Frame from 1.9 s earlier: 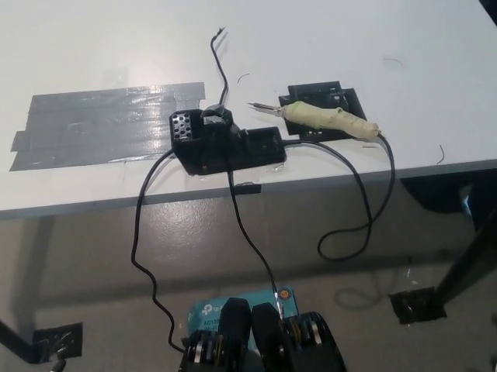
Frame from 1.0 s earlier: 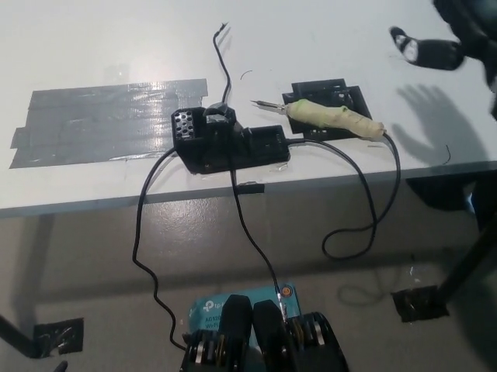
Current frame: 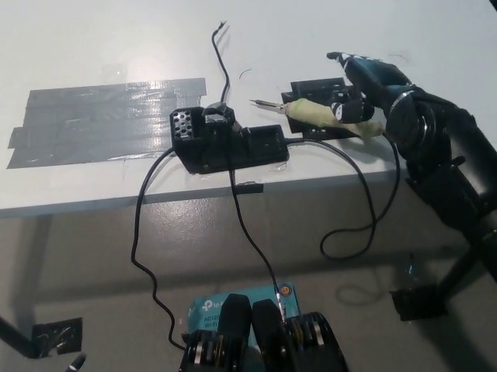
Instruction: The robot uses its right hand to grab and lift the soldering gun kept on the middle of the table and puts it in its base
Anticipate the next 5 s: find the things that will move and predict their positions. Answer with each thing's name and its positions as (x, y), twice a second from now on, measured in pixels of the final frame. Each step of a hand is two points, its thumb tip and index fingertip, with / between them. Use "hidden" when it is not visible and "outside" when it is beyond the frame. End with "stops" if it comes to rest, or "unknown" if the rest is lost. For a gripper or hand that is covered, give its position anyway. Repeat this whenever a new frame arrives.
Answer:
soldering iron with yellow taped handle: (322, 116) (322, 116) (322, 116) (322, 116) (322, 116) (323, 117) (327, 121) (336, 134) (331, 136) (317, 130) (310, 128)
right robot hand: (334, 107)/(328, 55) (342, 108)/(337, 59) (361, 132)/(356, 90) (373, 150)/(367, 113) (378, 146)/(370, 111) (382, 144)/(373, 113) (385, 150)/(378, 128) (401, 159)/(395, 137) (393, 168)/(379, 128) (372, 166)/(356, 121) (357, 154)/(347, 113)
left robot hand: (83, 356)/(85, 370) (93, 352)/(94, 370) (103, 348)/(104, 370) (109, 347)/(110, 370) (114, 346)/(115, 370) (119, 344)/(121, 370) (120, 344)/(123, 370) (118, 347)/(121, 370) stops

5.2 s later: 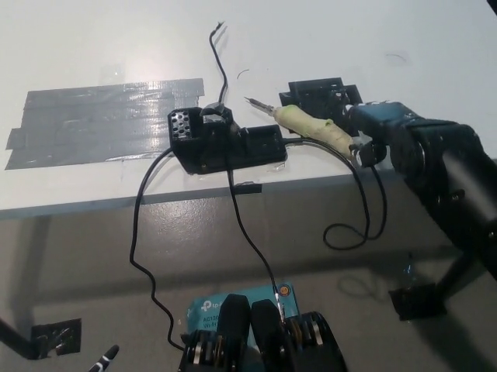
right robot hand: (353, 148)/(346, 109) (352, 137)/(342, 95) (318, 120)/(308, 74) (340, 127)/(332, 74) (346, 132)/(342, 77) (356, 104)/(353, 50) (331, 150)/(330, 85) (338, 176)/(339, 113) (348, 177)/(346, 100) (345, 174)/(336, 95) (337, 155)/(330, 86)
left robot hand: (116, 346)/(120, 370) (117, 346)/(120, 370) (120, 349)/(123, 370) (130, 346)/(133, 370) (136, 341)/(141, 370) (135, 342)/(141, 370) (136, 343)/(141, 370) (141, 341)/(146, 370) (147, 340)/(154, 370) (148, 338)/(159, 370) (149, 336)/(161, 370)

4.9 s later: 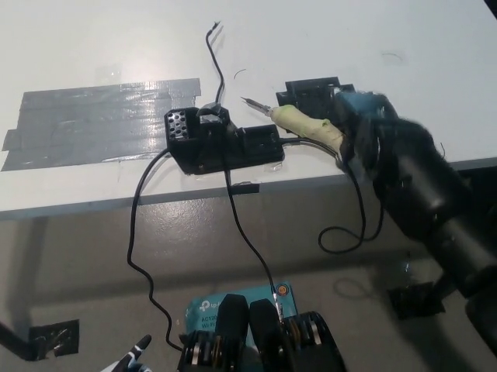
soldering iron with yellow taped handle: (309, 128) (309, 128) (309, 128) (309, 128) (311, 128) (316, 127) (318, 128) (319, 138) (325, 131) (353, 88) (370, 53)
right robot hand: (340, 162)/(334, 91) (322, 125)/(312, 66) (338, 152)/(331, 94) (337, 158)/(335, 93) (335, 155)/(335, 92) (333, 152)/(335, 95) (335, 156)/(332, 104) (335, 162)/(331, 123) (341, 157)/(338, 119) (363, 116)/(366, 79) (378, 78)/(382, 41)
left robot hand: (149, 336)/(161, 370) (150, 335)/(164, 370) (155, 335)/(167, 370) (162, 335)/(172, 370) (162, 334)/(174, 370) (163, 332)/(175, 370) (166, 327)/(178, 370) (168, 326)/(179, 370) (167, 331)/(176, 370) (157, 337)/(166, 370) (153, 337)/(161, 370)

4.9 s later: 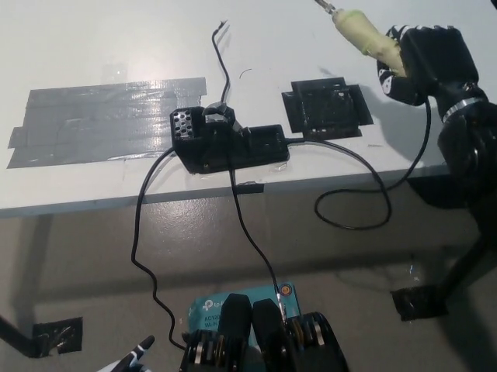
soldering iron with yellow taped handle: (377, 45) (342, 84) (330, 91) (323, 75) (320, 66) (295, 92) (301, 95) (307, 102) (308, 104) (297, 105) (294, 104)
right robot hand: (382, 70)/(389, 34) (363, 109)/(355, 70) (365, 113)/(345, 74) (363, 90)/(342, 56) (359, 81)/(340, 49) (337, 109)/(307, 74) (341, 111)/(311, 75) (347, 117)/(317, 82) (349, 117)/(318, 84) (336, 117)/(305, 85) (331, 115)/(299, 84)
left robot hand: (153, 337)/(161, 370) (152, 338)/(160, 370) (150, 339)/(157, 370) (148, 340)/(155, 370) (149, 340)/(155, 370) (150, 339)/(156, 370) (151, 338)/(158, 370) (152, 336)/(160, 370) (153, 335)/(163, 370) (157, 330)/(163, 370) (165, 325)/(169, 370)

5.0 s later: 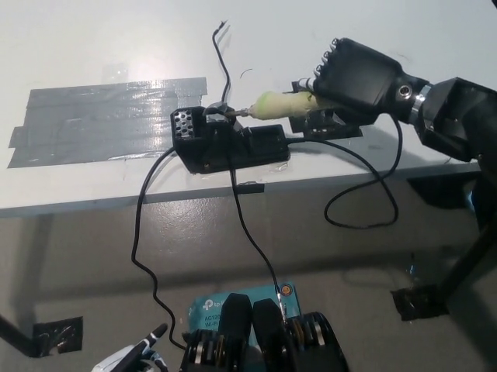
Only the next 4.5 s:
soldering iron with yellow taped handle: (294, 104) (285, 95) (276, 102) (272, 101) (269, 87) (260, 87) (256, 90) (258, 88) (262, 85) (265, 85)
right robot hand: (331, 115)/(299, 84) (324, 102)/(290, 73) (315, 112)/(283, 81) (306, 109)/(277, 81) (296, 87)/(267, 64) (283, 86)/(254, 63) (277, 93)/(239, 54) (253, 110)/(199, 71) (237, 134)/(180, 95) (248, 151)/(183, 96)
left robot hand: (165, 325)/(169, 370) (177, 321)/(178, 368) (184, 325)/(185, 370) (194, 324)/(192, 370) (198, 319)/(194, 367) (202, 317)/(197, 366) (204, 318)/(198, 367) (205, 319)/(199, 368) (202, 323)/(196, 370) (196, 323)/(192, 370)

